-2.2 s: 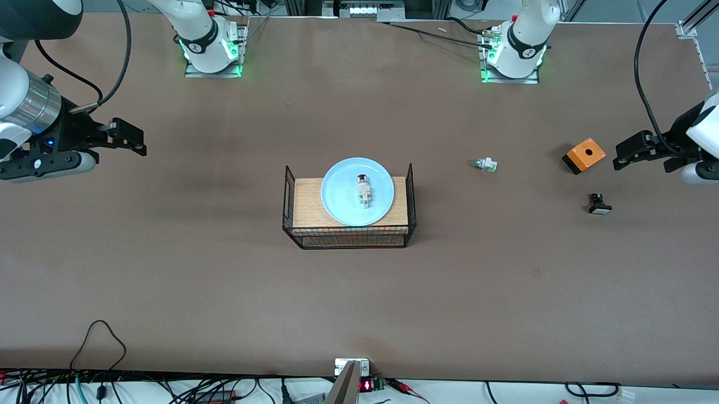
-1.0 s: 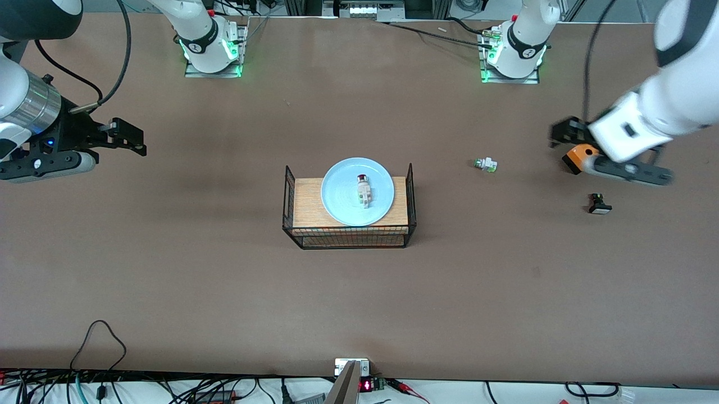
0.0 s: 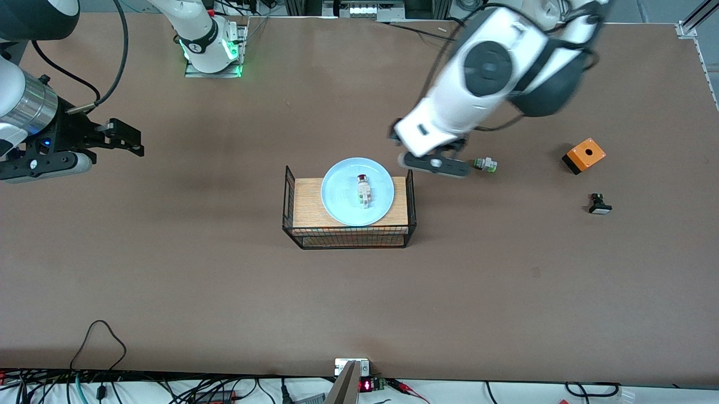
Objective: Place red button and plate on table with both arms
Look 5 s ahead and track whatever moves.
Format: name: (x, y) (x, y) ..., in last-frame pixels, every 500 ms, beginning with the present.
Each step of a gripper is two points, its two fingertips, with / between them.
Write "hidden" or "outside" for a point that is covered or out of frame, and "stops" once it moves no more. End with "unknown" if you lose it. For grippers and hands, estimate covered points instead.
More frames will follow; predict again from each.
red button with white body: (364, 190) (364, 190) hidden hidden hidden hidden (411, 185) (474, 193) (574, 205) (606, 202) (593, 197)
robot's left gripper: (400, 143)/(437, 150) (355, 161)/(391, 162) (353, 190)/(388, 191) (347, 192)/(375, 193) (351, 192)/(363, 193) (350, 197)/(363, 198) (365, 176)/(380, 177) (459, 183)/(475, 183) (568, 202)/(584, 201) (604, 193)/(620, 193) (581, 190)/(595, 190)
robot's right gripper: (97, 160)/(140, 153) (95, 160)/(139, 153) (95, 160)/(139, 153) (95, 160)/(139, 153) (95, 160)/(139, 153) (96, 160)/(140, 153) (129, 164)/(166, 155) (170, 183)/(207, 170) (211, 194)/(248, 179) (262, 178)/(299, 174) (286, 171)/(319, 182)

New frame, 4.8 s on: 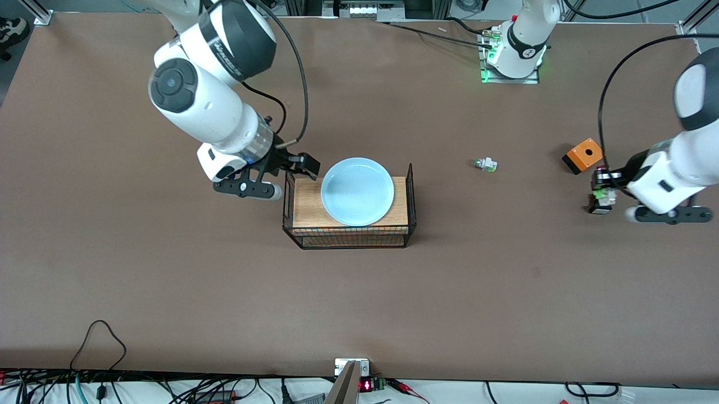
red button with white body: (603, 196) (582, 198) (565, 202) (556, 200) (542, 197) (535, 196) stops
light blue plate: (357, 192) (357, 192) (357, 192) (357, 192) (358, 192) (363, 192) (366, 197) (359, 191) (351, 160) (311, 133) (253, 136)
robot's left gripper: (593, 187)/(608, 187) (573, 192)/(586, 192) (557, 198)/(569, 198) (547, 197)/(558, 197) (534, 196)/(544, 196) (525, 198)/(543, 199) (541, 196)/(572, 198) (582, 187)/(621, 189) (607, 176)/(650, 178) (623, 180)/(668, 177) (630, 180)/(677, 178)
robot's right gripper: (278, 173)/(313, 177) (293, 177)/(326, 189) (305, 181)/(338, 191) (312, 188)/(342, 202) (316, 191)/(343, 204) (324, 192)/(344, 201) (332, 192)/(335, 194) (326, 178)/(327, 179) (324, 147)/(325, 148) (294, 108)/(295, 109) (173, 131)/(175, 131)

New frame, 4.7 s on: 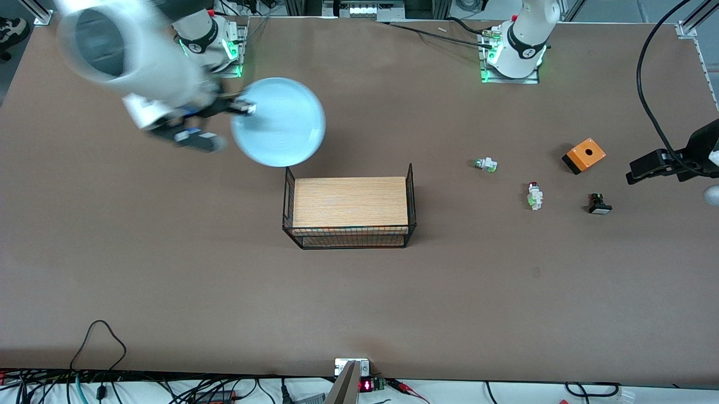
light blue plate: (279, 122) (227, 151) (175, 179) (161, 208) (162, 222) (168, 229) stops
robot's right gripper: (238, 111)/(239, 111) (138, 146)/(139, 146) (132, 187)/(133, 187) (131, 220)/(132, 220) (131, 232)/(132, 232) (141, 239)/(142, 239) (139, 241)/(142, 239) (139, 250)/(151, 243) (124, 252)/(143, 243) (119, 233)/(150, 228) (116, 207)/(156, 203)

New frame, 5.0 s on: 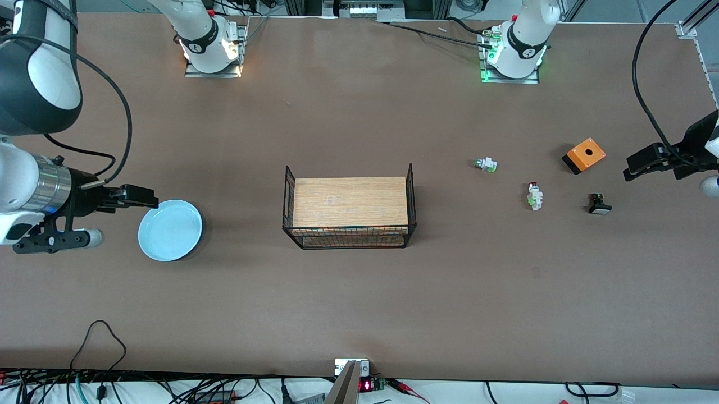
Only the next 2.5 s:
robot's right gripper: (116, 208)/(156, 204) (115, 206)/(155, 202) (107, 207)/(149, 203) (117, 192)/(160, 187) (123, 174)/(165, 168) (121, 159)/(162, 155)

